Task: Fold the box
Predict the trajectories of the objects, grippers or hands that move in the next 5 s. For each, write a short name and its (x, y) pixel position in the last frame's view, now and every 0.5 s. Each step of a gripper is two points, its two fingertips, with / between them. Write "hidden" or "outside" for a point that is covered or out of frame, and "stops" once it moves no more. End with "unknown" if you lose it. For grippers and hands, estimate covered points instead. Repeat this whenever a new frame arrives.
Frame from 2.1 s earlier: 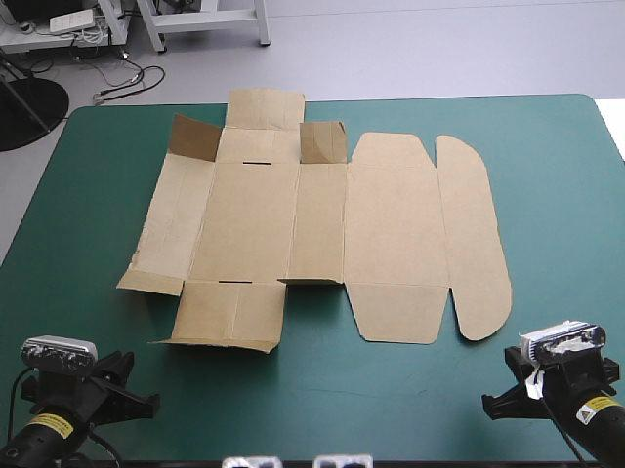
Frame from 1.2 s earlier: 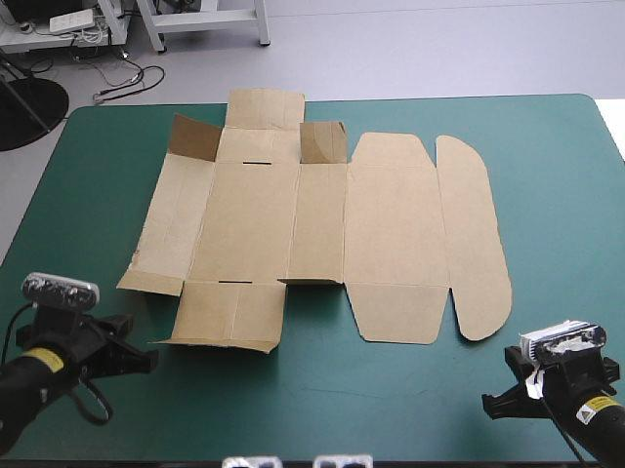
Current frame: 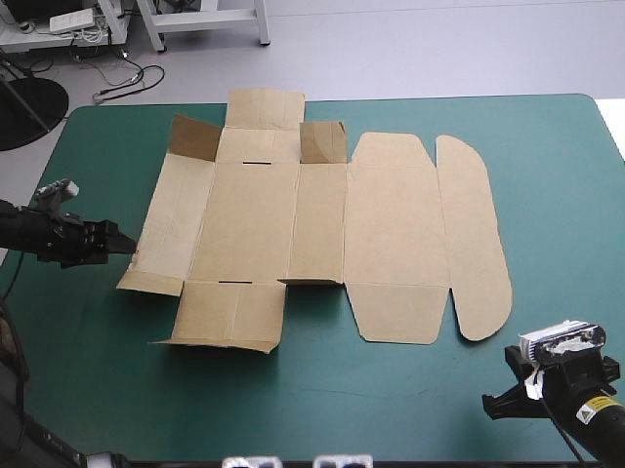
brown cardboard box: (318, 228) (318, 228) (319, 228) (324, 228) (336, 244) (350, 264) (366, 297) (346, 324) (324, 331) (316, 327) (316, 326)
left gripper: (137, 246)/(119, 254) (148, 237)/(127, 253) (171, 239)/(157, 245) (184, 238)/(177, 242) (212, 213)/(208, 215) (245, 182)/(241, 182) (278, 182)/(274, 179) (278, 218)/(276, 221) (274, 221)/(273, 225) (272, 215)/(271, 219) (272, 214)/(271, 217)
right gripper: (506, 351)/(517, 347) (506, 351)/(517, 347) (506, 348)/(517, 344) (506, 347)/(518, 343) (513, 334)/(524, 329) (521, 317)/(531, 312) (528, 292)/(538, 287) (521, 237)/(529, 230) (478, 159)/(482, 151) (434, 152)/(442, 146) (432, 192)/(440, 187)

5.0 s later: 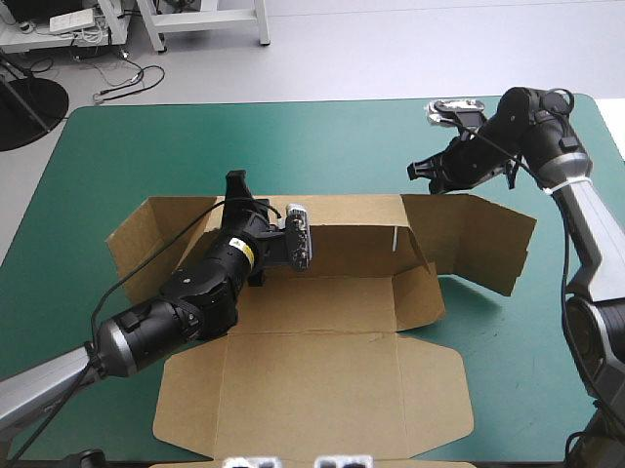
brown cardboard box: (316, 326) (310, 329) (301, 333) (300, 334) (299, 334) (299, 334) (302, 333) (304, 331) (303, 329) (317, 325) (347, 324)
left gripper: (272, 214)/(271, 217) (272, 214)/(271, 217) (270, 214)/(270, 217) (270, 214)/(270, 218) (270, 215)/(270, 219) (270, 215)/(270, 219) (270, 216)/(269, 220) (270, 216)/(269, 223) (288, 216)/(286, 246) (273, 206)/(281, 261) (181, 189)/(214, 234)
right gripper: (432, 191)/(440, 186) (433, 217)/(440, 212) (433, 250)/(436, 243) (417, 263)/(420, 255) (403, 285)/(411, 270) (387, 294)/(412, 266) (379, 280)/(407, 258) (382, 263)/(405, 252) (389, 257)/(402, 249) (400, 247)/(412, 241) (429, 238)/(441, 232)

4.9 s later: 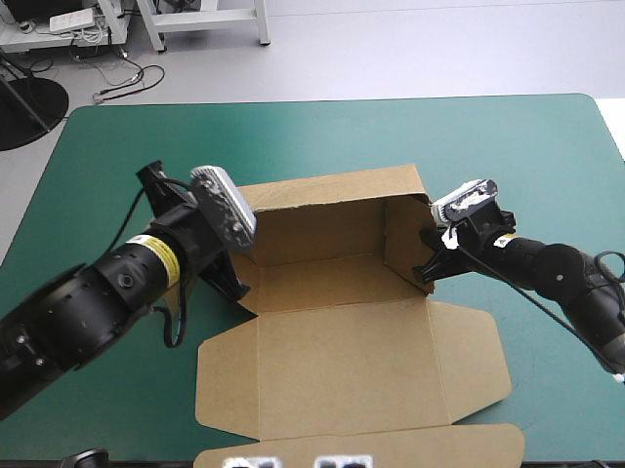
brown cardboard box: (342, 321) (363, 333) (364, 327) (369, 328) (371, 329) (371, 329) (373, 323) (396, 289) (401, 283) (399, 263) (408, 252)
left gripper: (200, 188)/(231, 244) (124, 193)/(163, 205) (78, 193)/(102, 194) (77, 218)/(97, 222) (76, 233)/(94, 238) (76, 233)/(94, 238) (78, 230)/(95, 233) (59, 209)/(76, 210) (70, 210)/(78, 212) (180, 223)/(183, 228) (244, 207)/(245, 212)
right gripper: (420, 234)/(432, 228) (455, 248)/(466, 244) (443, 225)/(453, 221) (426, 218)/(447, 210) (419, 221)/(448, 210) (422, 243)/(454, 233) (427, 228)/(444, 222) (477, 183)/(490, 178) (492, 175)/(504, 169) (494, 157)/(506, 152) (491, 147)/(503, 141)

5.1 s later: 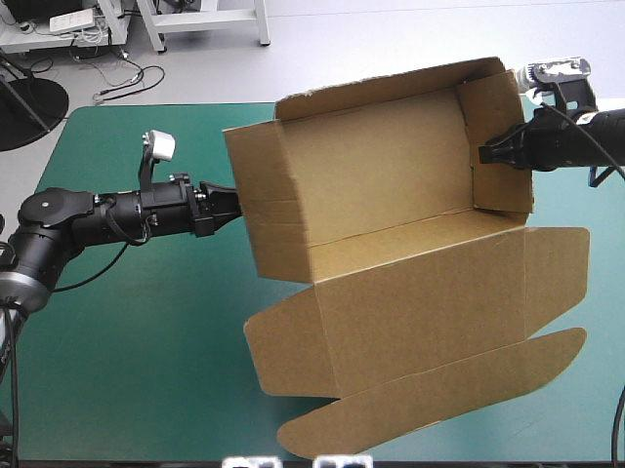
brown cardboard box: (412, 251) (390, 243) (377, 248) (365, 241) (335, 248) (335, 271) (344, 298) (347, 319) (345, 325) stops
left gripper: (253, 199)/(254, 204) (272, 182)/(273, 191) (269, 176)/(275, 191) (253, 171)/(269, 181) (224, 170)/(255, 178) (231, 186)/(258, 191) (249, 206)/(266, 209) (258, 225)/(270, 227) (248, 234)/(272, 242) (215, 254)/(250, 268) (158, 306)/(182, 314)
right gripper: (490, 145)/(502, 139) (462, 139)/(472, 135) (443, 142)/(454, 138) (432, 141)/(443, 137) (410, 150)/(421, 146) (411, 177)/(422, 174) (420, 209)/(430, 207) (422, 235)/(432, 233) (403, 244)/(434, 239) (387, 241)/(440, 231) (384, 233)/(430, 223)

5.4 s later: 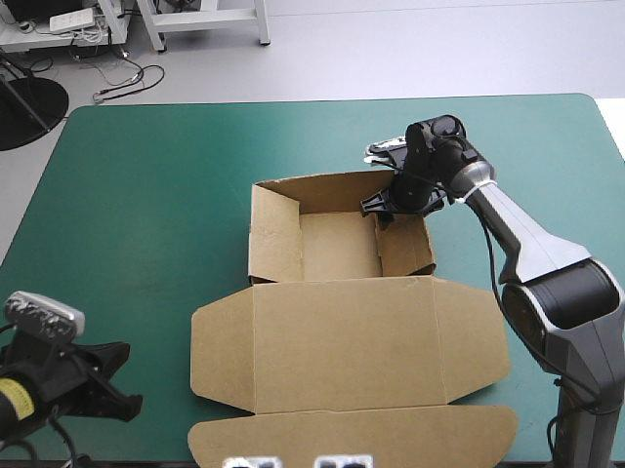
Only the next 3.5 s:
brown cardboard box: (350, 325) (401, 320) (491, 281) (531, 267) stops
left gripper: (114, 346)/(130, 349) (128, 316)/(146, 321) (130, 311)/(148, 317) (130, 311)/(148, 317) (131, 307)/(150, 313) (134, 303)/(152, 309) stops
right gripper: (382, 227)/(422, 216) (437, 205)/(452, 199) (566, 181)/(576, 179) (617, 185)/(623, 187) outside (590, 96)/(615, 96) (567, 162)/(589, 161) (534, 259)/(551, 255)

